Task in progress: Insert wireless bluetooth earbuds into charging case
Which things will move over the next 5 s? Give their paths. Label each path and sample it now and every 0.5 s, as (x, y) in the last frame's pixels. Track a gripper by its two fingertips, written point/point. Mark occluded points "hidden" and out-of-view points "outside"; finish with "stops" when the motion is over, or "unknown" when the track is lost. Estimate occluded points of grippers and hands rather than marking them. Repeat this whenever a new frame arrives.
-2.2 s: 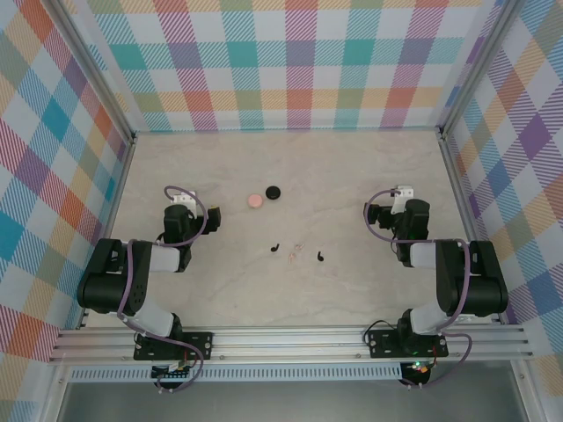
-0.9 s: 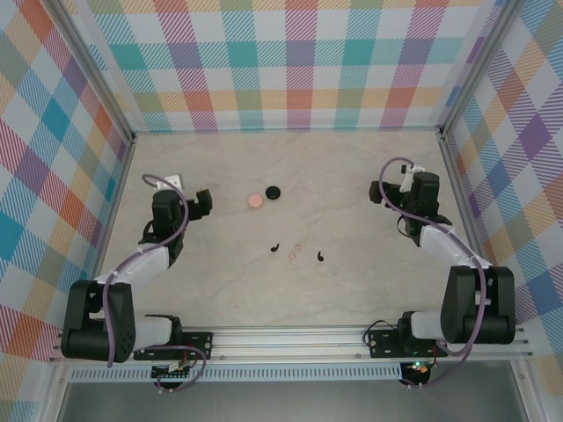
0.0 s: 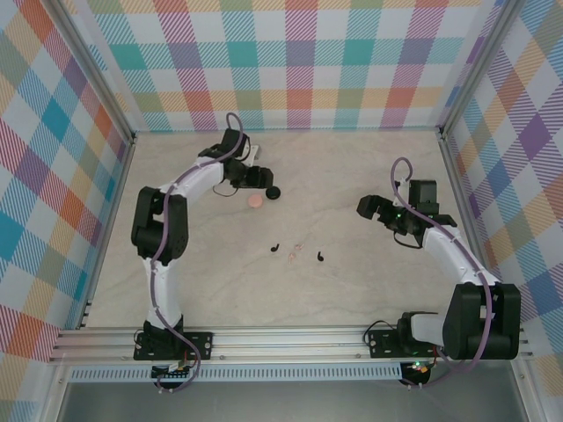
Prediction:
black round charging case: (273, 193) (276, 194) (285, 197) (293, 199) stops
robot's left gripper: (253, 181)/(270, 183) (269, 188)/(282, 189) (280, 193)/(292, 194) (288, 188)/(302, 189) (271, 194)/(283, 192) (279, 201)/(289, 196) (284, 202)/(294, 197) (288, 199)/(296, 194) (286, 200)/(295, 196) (279, 189)/(290, 186) (286, 188)/(288, 188)
robot's right gripper: (363, 206)/(388, 216) (363, 208)/(387, 219) (362, 209)/(386, 220) (343, 213)/(366, 222) (321, 191)/(331, 194) (305, 185)/(311, 187) (299, 192)/(304, 193) (301, 195)/(305, 197) (302, 195)/(309, 198) (304, 194)/(310, 196) (299, 208)/(303, 209)

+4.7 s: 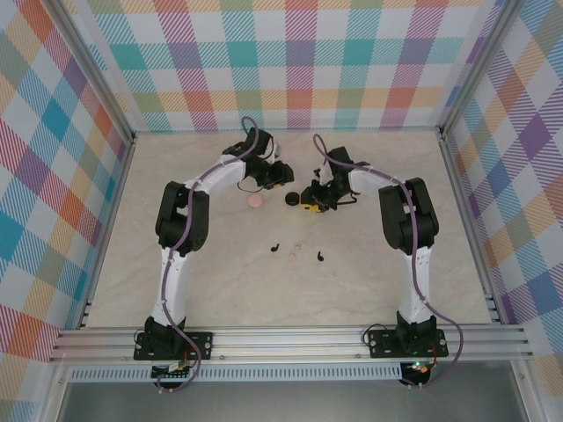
robot's left gripper: (284, 182)/(292, 180) (285, 191)/(287, 190) (284, 197)/(285, 196) (284, 203)/(286, 203) (281, 196)/(285, 195) (282, 196)/(291, 193) (284, 201)/(292, 197) (287, 200)/(295, 196) (289, 199)/(295, 195) (291, 200)/(297, 196) (294, 200)/(297, 198)

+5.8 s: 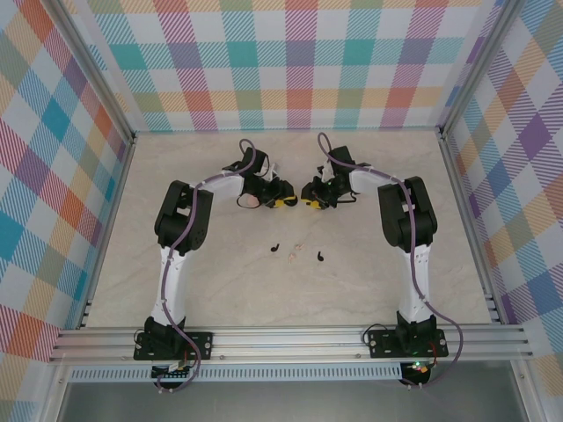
black round charging case: (290, 200) (291, 199) (291, 198) (293, 187) (300, 177) (306, 187) (306, 187) (304, 185) (303, 179) (303, 172) (304, 168)
robot's left gripper: (289, 201)/(295, 197) (288, 201)/(294, 198) (291, 198)/(294, 196) (293, 185)/(296, 184) (301, 179)/(303, 180) (305, 187)/(306, 188) (305, 185)/(307, 187) (304, 184)/(306, 186) (304, 178)/(306, 182) (306, 179)/(309, 182) (306, 172)/(310, 175)
robot's right gripper: (304, 198)/(310, 202) (304, 198)/(310, 202) (307, 200)/(314, 203) (328, 179)/(336, 184) (316, 178)/(321, 176) (311, 184)/(314, 180) (309, 188)/(312, 185) (309, 185)/(311, 183) (309, 177)/(311, 176) (309, 168)/(311, 167) (310, 167)/(312, 165)

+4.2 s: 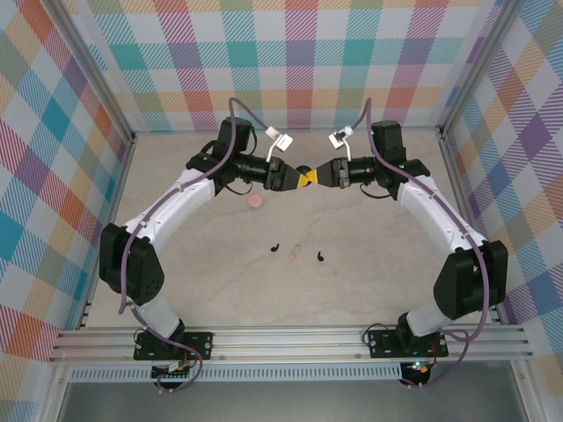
black round charging case: (303, 176) (303, 170) (305, 167) (306, 166) (307, 167) (308, 169) (310, 174) (311, 177) (312, 181) (312, 184) (313, 187)
robot's left gripper: (305, 178)/(308, 182) (306, 175)/(309, 179) (306, 169)/(310, 173) (307, 169)/(310, 171) (307, 169)/(310, 171) (308, 171)/(310, 173) (311, 175)/(312, 179) (310, 178)/(312, 183) (313, 181)/(314, 186) (312, 186)/(313, 191) (314, 190)/(315, 195)
robot's right gripper: (309, 174)/(311, 173) (309, 167)/(311, 166) (310, 166)/(313, 165) (311, 166)/(314, 164) (311, 167)/(313, 165) (312, 170)/(316, 168) (314, 175)/(322, 171) (321, 182)/(331, 177) (320, 185)/(331, 180) (321, 184)/(333, 179) (322, 180)/(335, 175)

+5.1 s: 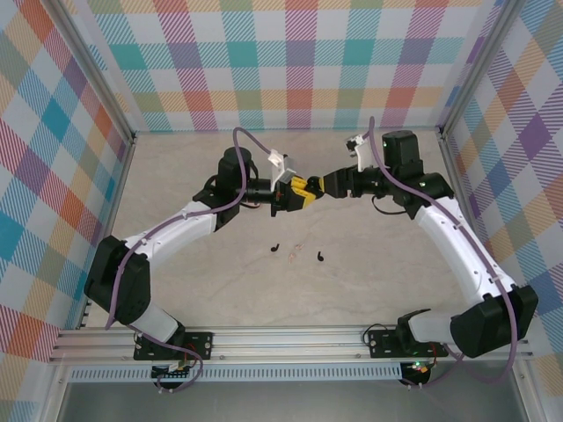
black round charging case: (313, 187) (312, 188) (305, 187) (301, 192) (296, 196) stops
black earbud: (320, 257) (320, 257) (320, 257) hidden hidden hidden hidden hidden (323, 239) stops
robot's left gripper: (314, 190)/(315, 195) (311, 190)/(312, 195) (304, 190)/(305, 195) (297, 195)/(298, 201) (294, 200)/(296, 206) stops
robot's right gripper: (324, 179)/(337, 174) (343, 178)/(360, 176) (336, 226)/(352, 228) (324, 249)/(337, 250) (315, 258)/(322, 258) (320, 256)/(326, 256) (326, 247)/(332, 246) (328, 237)/(334, 236) (328, 236)/(335, 235) (319, 228)/(332, 229) (318, 232)/(329, 234)

